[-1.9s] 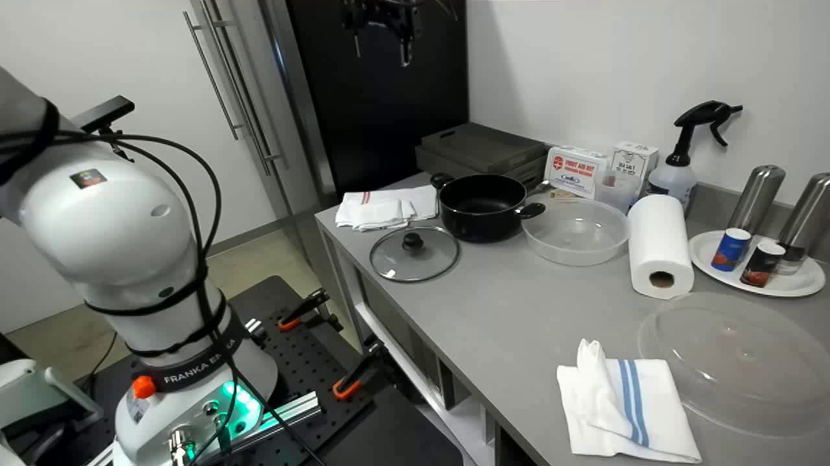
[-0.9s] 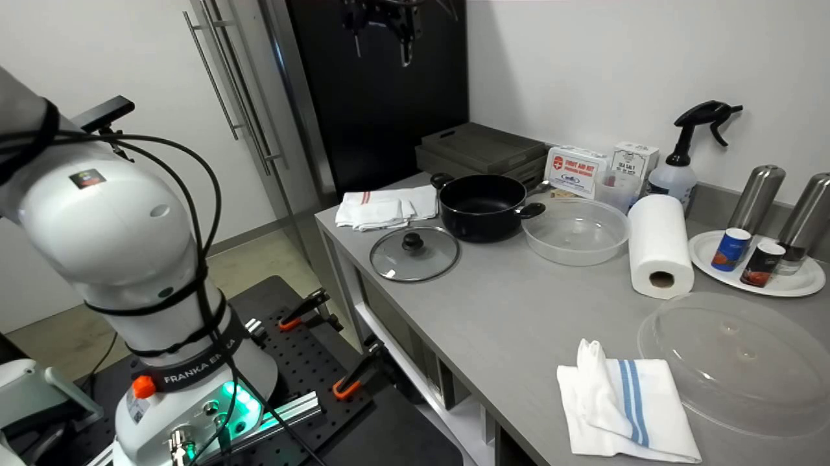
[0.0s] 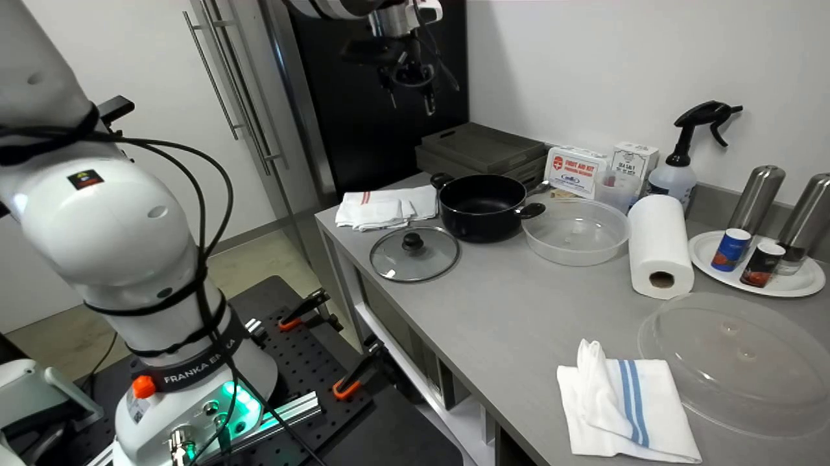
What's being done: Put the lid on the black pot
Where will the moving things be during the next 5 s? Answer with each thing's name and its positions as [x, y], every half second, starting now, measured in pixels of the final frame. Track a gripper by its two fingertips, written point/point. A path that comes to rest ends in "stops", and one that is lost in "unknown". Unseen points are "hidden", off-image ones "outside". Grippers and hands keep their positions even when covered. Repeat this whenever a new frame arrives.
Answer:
gripper: [432, 112]/[402, 106] [458, 147]/[434, 143] [466, 177]/[446, 172] [461, 204]/[443, 197] [445, 219]/[428, 210] [430, 234]/[412, 224] [415, 240]/[395, 230] [419, 241]/[399, 230] [428, 246]/[408, 234] stops

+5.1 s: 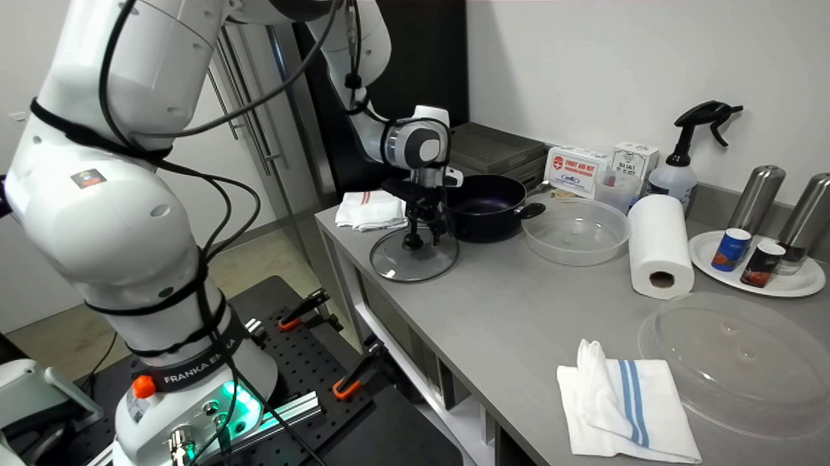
glass lid with black knob: [414, 254] [413, 255] [411, 258] [410, 259] [411, 260] [411, 260] [411, 260] [411, 260] [411, 250] [406, 232] [403, 221]
gripper: [434, 245]/[415, 233] [432, 250]/[412, 238] [427, 254]/[407, 242] [418, 257]/[398, 245] [417, 254]/[398, 243] [414, 252]/[402, 245] [413, 251]/[402, 244] [413, 251]/[403, 244] [414, 240]/[403, 234] [409, 222]/[398, 217] [406, 212]/[396, 206]

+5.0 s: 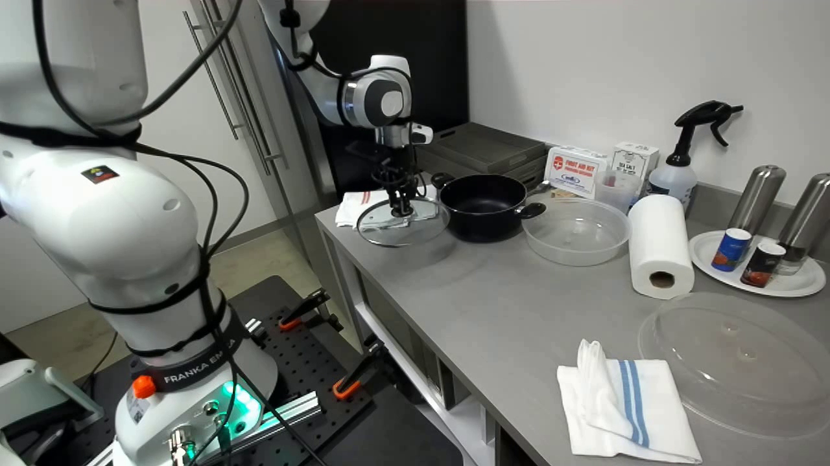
glass lid with black knob: [403, 221] [406, 209] [414, 196] [430, 183] [451, 172] [472, 172] [482, 178] [487, 182] [488, 180] [488, 187] [483, 190]
gripper: [406, 212]/[396, 206] [407, 200]/[397, 195] [411, 189]/[401, 184] [426, 174]/[416, 170] [449, 162]/[441, 158] [470, 161]/[463, 158] [483, 170]/[478, 167] [483, 171]/[478, 166] [486, 169]/[481, 164] [488, 177]/[484, 171] [483, 181]/[479, 175]

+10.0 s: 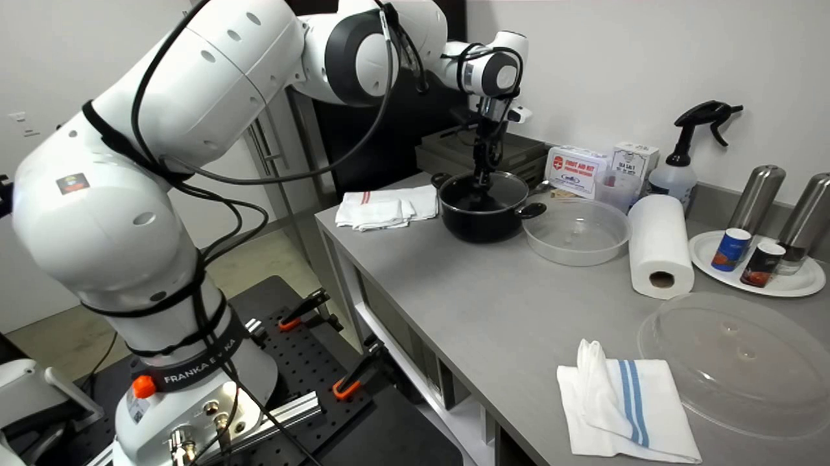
gripper: [484, 185]/[478, 178] [486, 185]/[477, 175] [488, 182]/[477, 169] [491, 172]/[479, 160] [501, 156]/[485, 144] [507, 151]/[488, 138] [502, 163]/[482, 149] [502, 177]/[482, 162] stops

